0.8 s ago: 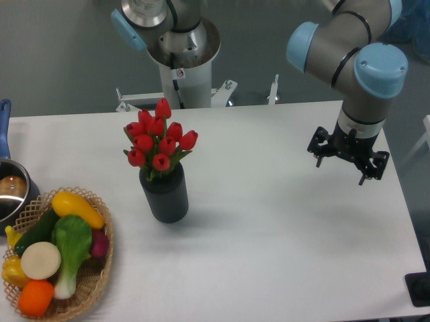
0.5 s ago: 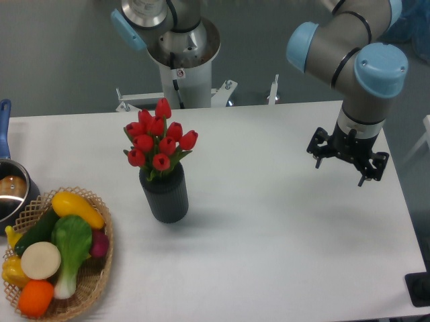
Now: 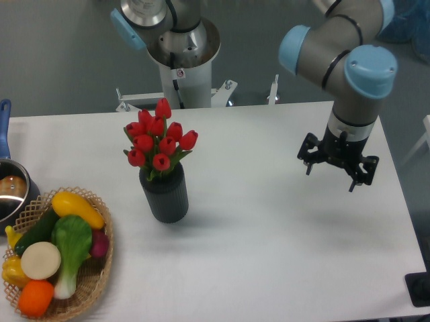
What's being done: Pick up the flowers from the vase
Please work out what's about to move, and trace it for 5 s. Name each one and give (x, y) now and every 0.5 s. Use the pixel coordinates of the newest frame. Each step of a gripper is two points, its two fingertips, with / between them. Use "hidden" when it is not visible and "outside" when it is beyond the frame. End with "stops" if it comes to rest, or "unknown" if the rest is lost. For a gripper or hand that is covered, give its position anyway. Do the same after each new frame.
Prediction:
red tulip bouquet: (159, 145) (159, 145) (159, 145) (159, 145) (159, 145) (159, 145) (159, 145) (159, 145) (158, 145) (156, 147) (151, 148)
gripper: (352, 186)/(313, 170) (326, 197)/(288, 186) (281, 217)/(243, 199) (234, 229)/(198, 203) (240, 220)/(207, 194) (241, 190)/(208, 166) (213, 167)/(182, 144) (198, 159)/(169, 136) (181, 156)/(153, 131) (178, 161)/(151, 136) (170, 163)/(149, 142)

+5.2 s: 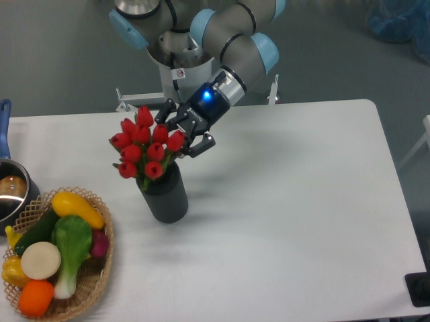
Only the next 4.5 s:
red tulip bouquet: (147, 149) (140, 144) (139, 137) (139, 123) (140, 111) (132, 91) (148, 82) (203, 111) (228, 153) (225, 192)
gripper: (161, 159)/(154, 151) (158, 154)/(158, 154) (159, 146)/(159, 146) (160, 131)/(160, 131) (162, 120)/(162, 120) (155, 100)/(155, 100) (171, 92)/(171, 92) (235, 117)/(235, 117) (255, 146)/(255, 146) (242, 181)/(242, 181)

